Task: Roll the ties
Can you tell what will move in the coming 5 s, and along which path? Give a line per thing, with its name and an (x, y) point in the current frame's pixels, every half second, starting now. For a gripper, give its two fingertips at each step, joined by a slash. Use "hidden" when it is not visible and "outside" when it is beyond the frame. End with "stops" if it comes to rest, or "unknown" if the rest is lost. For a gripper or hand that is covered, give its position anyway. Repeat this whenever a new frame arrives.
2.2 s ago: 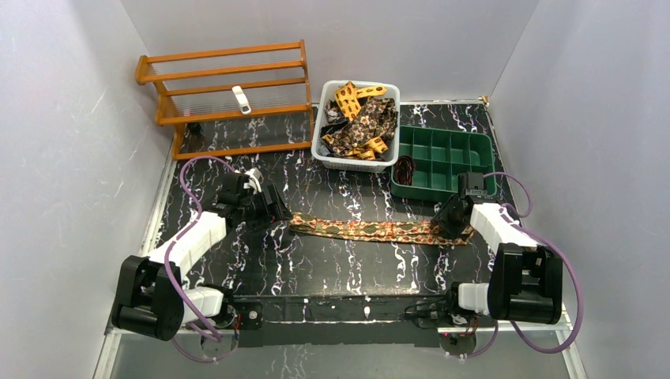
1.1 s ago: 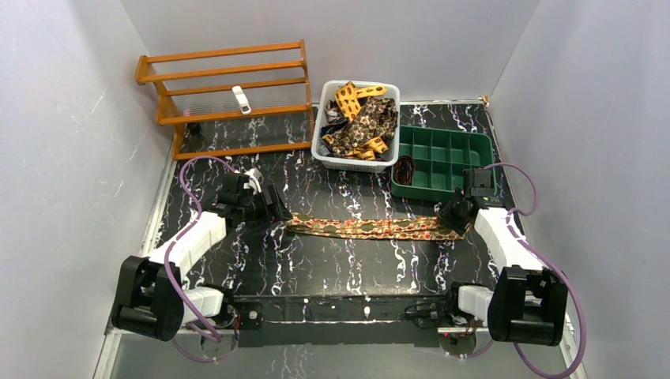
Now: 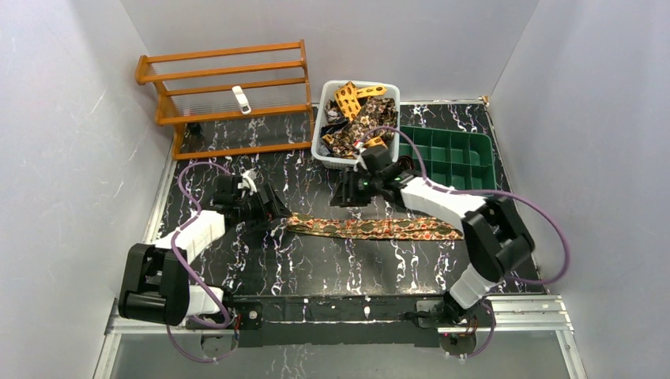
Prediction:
robot's left gripper: (275, 225)/(291, 214) (275, 230)/(291, 219) (277, 228)/(292, 217) (278, 227)/(293, 216) (282, 222)/(294, 213) (288, 219)/(296, 213) (291, 224)/(298, 219) (297, 224)/(300, 222) (295, 223)/(297, 222) (285, 217)/(287, 217) (282, 211)/(285, 211)
robot's right gripper: (330, 203)/(340, 204) (312, 220)/(318, 220) (312, 224)/(319, 225) (311, 224)/(317, 225) (313, 225)/(317, 226) (313, 226)/(317, 227) (313, 226)/(317, 227) (312, 226)/(317, 227) (311, 219)/(318, 221) (315, 218)/(321, 219) (316, 225)/(322, 226)

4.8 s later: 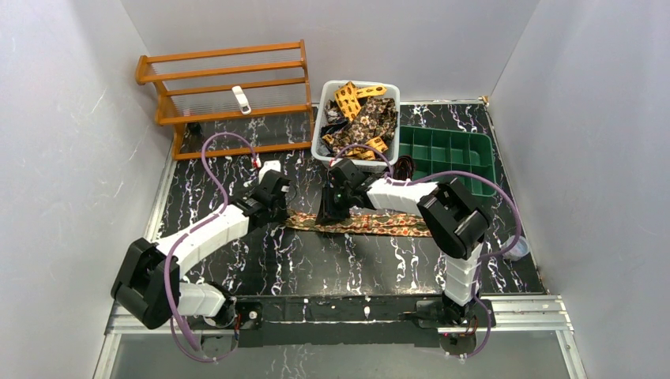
robot's left gripper: (281, 212)/(283, 212) (285, 212)/(287, 212) (289, 211)/(292, 212) (303, 212)/(312, 215) (316, 216)/(338, 220) (292, 190)/(317, 186) (286, 210)/(307, 203) (284, 215)/(305, 207) (285, 217)/(304, 208) (290, 218)/(308, 210) (297, 220)/(309, 215)
robot's right gripper: (317, 222)/(322, 223) (313, 225)/(318, 226) (334, 217)/(340, 219) (356, 200)/(365, 205) (360, 205)/(370, 211) (335, 205)/(347, 212) (317, 209)/(327, 213) (315, 213)/(325, 217) (319, 217)/(326, 219) stops

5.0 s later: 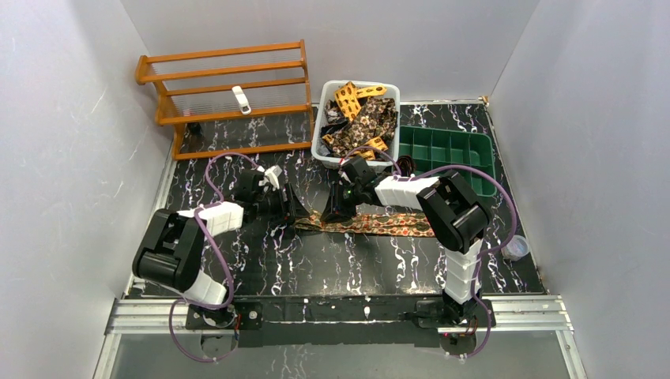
robot's left gripper: (298, 220)/(309, 215) (302, 223)/(310, 220) (304, 222)/(314, 218) (304, 221)/(313, 217) (302, 217)/(307, 215) (296, 217)/(302, 214) (291, 218)/(298, 215) (286, 214)/(294, 213) (280, 216)/(296, 214) (265, 210)/(285, 201) (273, 226)/(289, 215)
robot's right gripper: (321, 220)/(327, 221) (322, 220)/(327, 221) (321, 220)/(326, 222) (321, 220)/(326, 222) (320, 217)/(327, 218) (322, 212)/(328, 213) (323, 219)/(329, 220) (321, 224)/(327, 226) (315, 216)/(323, 218) (302, 216)/(313, 219) (301, 220)/(307, 223)

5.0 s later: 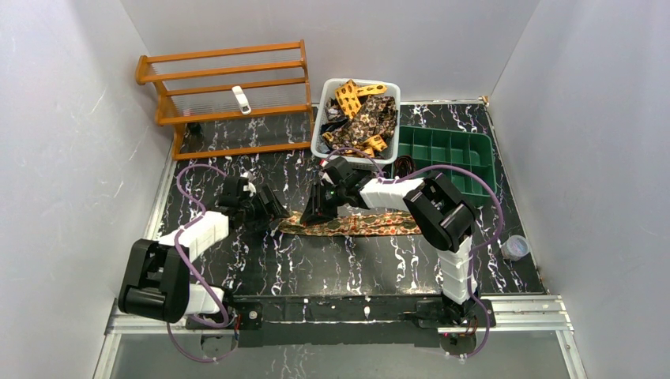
robot's left gripper: (273, 225)/(289, 214) (277, 223)/(292, 213) (277, 225)/(292, 216) (287, 224)/(297, 217) (290, 226)/(296, 222) (287, 218)/(290, 216) (288, 211)/(292, 210) (290, 213)/(295, 213) (295, 213)/(301, 215) (307, 214)/(320, 219) (315, 215)/(336, 219)
robot's right gripper: (301, 221)/(307, 223) (301, 223)/(307, 225) (306, 225)/(311, 226) (307, 226)/(311, 227) (307, 226)/(311, 227) (306, 218)/(314, 219) (317, 219)/(323, 219) (315, 220)/(322, 222) (332, 206)/(341, 209) (343, 206)/(352, 211) (342, 207)/(351, 212)

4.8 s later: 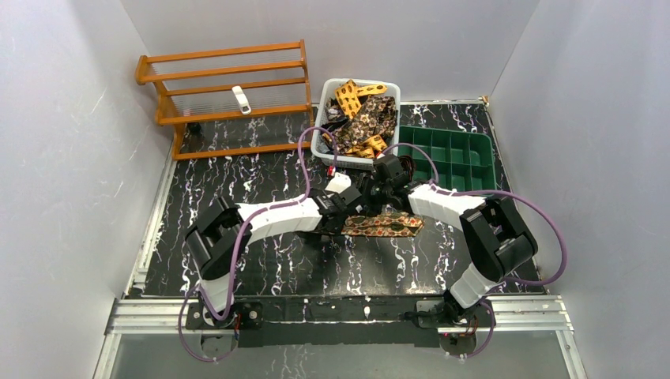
robot's left gripper: (312, 218)/(330, 223) (301, 189)/(327, 187) (277, 210)/(299, 202) (289, 216)/(308, 208) (292, 221)/(309, 214) (298, 224)/(311, 217) (304, 223)/(313, 218) (304, 220)/(309, 218) (301, 219)/(307, 217) (302, 215)/(309, 214) (297, 211)/(304, 211)
robot's right gripper: (343, 207)/(352, 212) (331, 204)/(342, 210) (315, 215)/(326, 220) (319, 217)/(326, 220) (322, 221)/(328, 223) (323, 223)/(329, 224) (323, 223)/(329, 225) (322, 217)/(330, 219) (335, 220)/(341, 221) (332, 224)/(338, 225) (336, 214)/(344, 216)

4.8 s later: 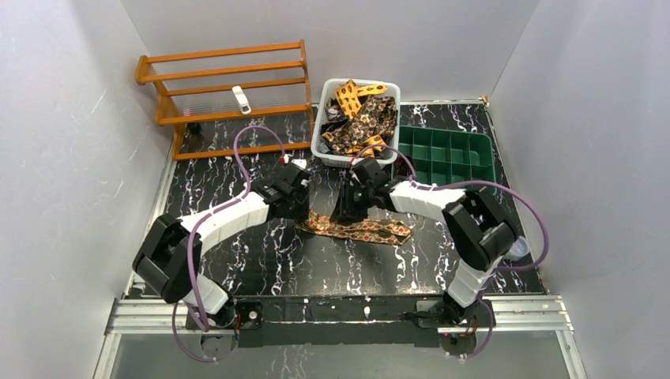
robot's left gripper: (300, 213)/(307, 213) (299, 209)/(307, 211) (309, 213)/(317, 215) (324, 219)/(341, 224) (324, 200)/(350, 201) (283, 210)/(306, 203) (294, 217)/(314, 209) (303, 222)/(320, 215) (277, 214)/(299, 203) (260, 215)/(284, 202) (259, 215)/(283, 202)
robot's right gripper: (331, 219)/(339, 221) (355, 207)/(364, 212) (364, 209)/(373, 215) (364, 211)/(374, 217) (355, 208)/(367, 216) (331, 218)/(345, 225) (331, 220)/(338, 223) (333, 222)/(341, 225) (324, 207)/(343, 202) (316, 234)/(322, 210) (316, 233)/(321, 208)

